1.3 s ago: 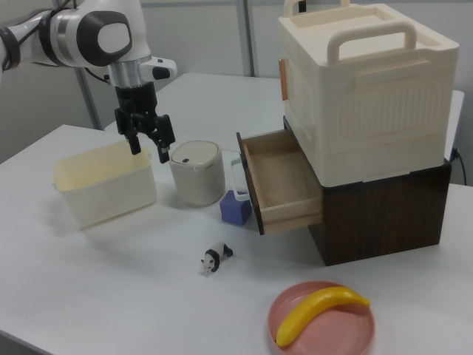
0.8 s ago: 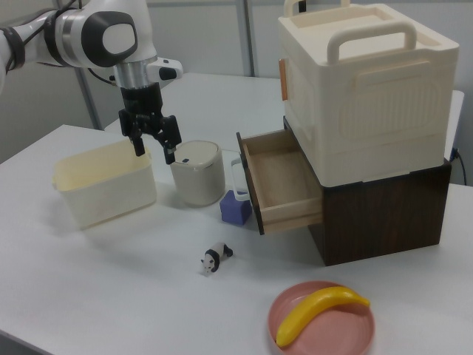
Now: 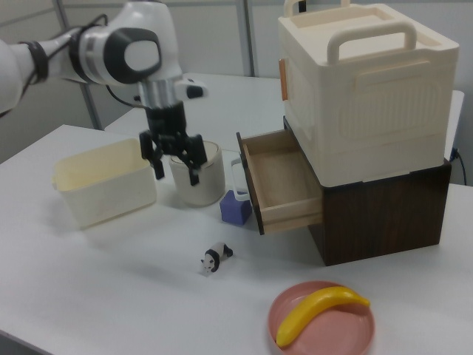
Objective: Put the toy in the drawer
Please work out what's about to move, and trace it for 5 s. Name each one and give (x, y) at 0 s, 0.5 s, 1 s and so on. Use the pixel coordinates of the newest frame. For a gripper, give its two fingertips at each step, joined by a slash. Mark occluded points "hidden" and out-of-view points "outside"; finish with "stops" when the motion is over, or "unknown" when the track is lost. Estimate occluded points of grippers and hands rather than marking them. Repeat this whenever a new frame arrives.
panda toy: (217, 257) (217, 257) (217, 257) (217, 257) (218, 250) (219, 242) (185, 188) (219, 157) (259, 149) (267, 170) (273, 189)
black robot gripper: (160, 177)/(195, 184) (179, 213)/(213, 218) (191, 236)/(224, 241) (195, 244)/(226, 248) (200, 245)/(223, 249) (205, 245)/(220, 249) (171, 189)/(185, 193) (205, 160)/(218, 165) (245, 149)/(259, 157) (249, 155)/(271, 167) (253, 160)/(282, 176)

